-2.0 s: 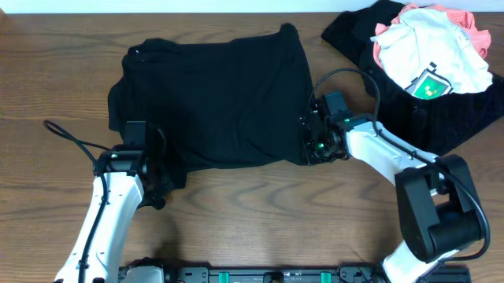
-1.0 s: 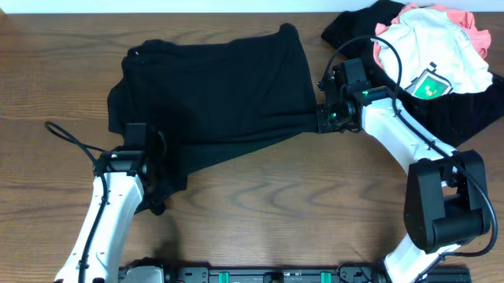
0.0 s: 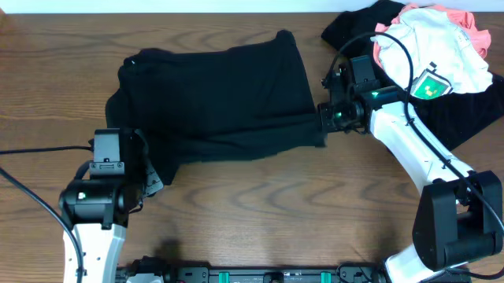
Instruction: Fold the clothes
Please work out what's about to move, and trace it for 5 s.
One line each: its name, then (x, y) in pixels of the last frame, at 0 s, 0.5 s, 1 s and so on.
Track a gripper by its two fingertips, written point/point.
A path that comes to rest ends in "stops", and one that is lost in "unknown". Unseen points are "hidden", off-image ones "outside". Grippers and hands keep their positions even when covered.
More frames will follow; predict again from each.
robot's left gripper: (141, 181)/(142, 181) (141, 157)/(142, 157) (149, 140)/(150, 139) (148, 146)/(148, 145) (147, 110)/(173, 89) (136, 146)/(166, 122) (131, 150)/(162, 127) (88, 146)/(116, 117) (68, 154)/(89, 120) stops
robot's right gripper: (323, 120)/(323, 120) (321, 114)/(321, 114) (320, 107)/(320, 107) (319, 104)/(319, 104) (319, 105)/(319, 105) (319, 105)/(321, 104) (307, 96)/(336, 93) (231, 118)/(250, 99) (176, 132)/(188, 114) (165, 148)/(174, 132) (167, 147)/(174, 136)

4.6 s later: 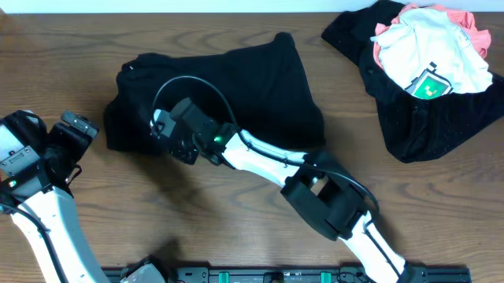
robot's left gripper: (68, 154)/(89, 120) (68, 154)/(89, 120) (69, 155)/(90, 121) (71, 157)/(92, 123) (76, 153)/(102, 123) (131, 131)/(168, 123) (141, 126)/(152, 124) (132, 142)/(140, 140) (124, 150)/(132, 147) stops
robot's right gripper: (167, 149)/(175, 134) (169, 146)/(173, 137) (172, 139)/(172, 139) (182, 111)/(182, 111) (191, 108)/(211, 89) (246, 71)/(269, 59) (283, 60)/(283, 60) (285, 66)/(285, 66) (306, 111)/(306, 111) (292, 70)/(292, 70) (291, 86)/(291, 86)

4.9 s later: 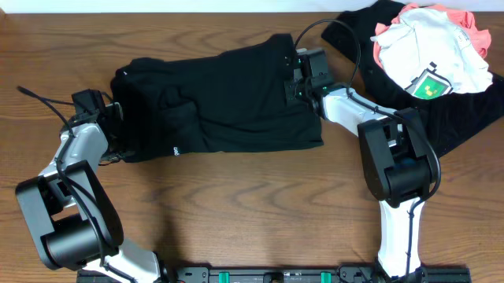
black t-shirt: (217, 102) (226, 103) (236, 105) stops
robot's left gripper: (126, 149)/(133, 147) (128, 148)/(135, 145) (151, 140)/(158, 139) (131, 125)/(141, 123) (135, 72)/(146, 71) (148, 62)/(170, 58) (150, 69)/(173, 65) (158, 70)/(180, 67) (160, 62)/(180, 60) (155, 52)/(180, 53) (163, 68)/(186, 69)
robot's right gripper: (289, 85)/(289, 85) (311, 90)/(311, 90) (333, 96)/(333, 96) (353, 72)/(353, 72) (345, 74)/(345, 74) stops

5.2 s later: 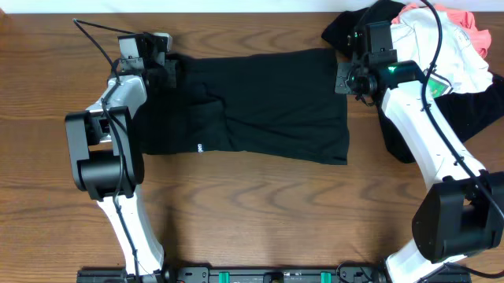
robot's left gripper: (168, 69)/(181, 69) (174, 69)/(174, 69) (168, 70)/(169, 70) (165, 109)/(171, 109) (155, 81)/(169, 80) (158, 85)/(172, 85) (158, 87)/(172, 86) stops
robot's right gripper: (346, 77)/(346, 77) (346, 77)/(346, 77) (346, 77)/(346, 77) (346, 77)/(346, 77) (341, 75)/(343, 76) (314, 55)/(326, 55) (305, 53)/(319, 54) (311, 58)/(319, 58) (317, 63)/(317, 63) (324, 53)/(324, 53) (320, 87)/(320, 87)

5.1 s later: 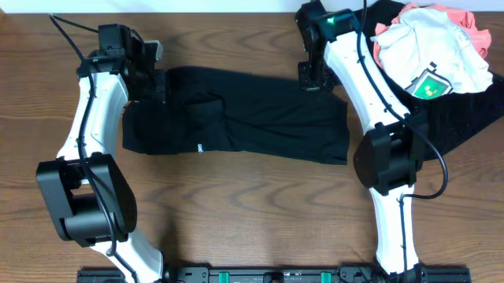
robot's right gripper: (320, 91)/(320, 91) (307, 106)/(330, 102) (309, 87)/(332, 85) (309, 101)/(326, 96) (309, 102)/(309, 101) (327, 100)/(327, 100) (331, 82)/(331, 82) (308, 99)/(308, 99) (298, 129)/(315, 115) (305, 121)/(313, 116) (314, 125)/(314, 125)

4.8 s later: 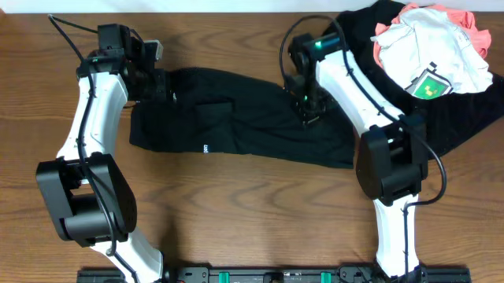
black t-shirt: (240, 118) (240, 118) (240, 118) (240, 118) (240, 118) (238, 115) (233, 114) stops
robot's left gripper: (160, 90)/(174, 89) (160, 90)/(174, 89) (160, 90)/(174, 89) (169, 97)/(170, 97) (170, 113)/(171, 112) (156, 122)/(157, 122) (148, 124)/(149, 124) (132, 107)/(133, 107) (118, 102)/(137, 96) (115, 115)/(140, 103) (120, 122)/(142, 108)
robot's right gripper: (310, 126)/(310, 126) (330, 116)/(330, 116) (346, 110)/(346, 110) (345, 122)/(345, 122) (341, 129)/(341, 129) (335, 109)/(335, 109) (331, 110)/(331, 110) (325, 94)/(343, 95) (333, 99)/(368, 105) (330, 103)/(366, 108) (329, 103)/(364, 108)

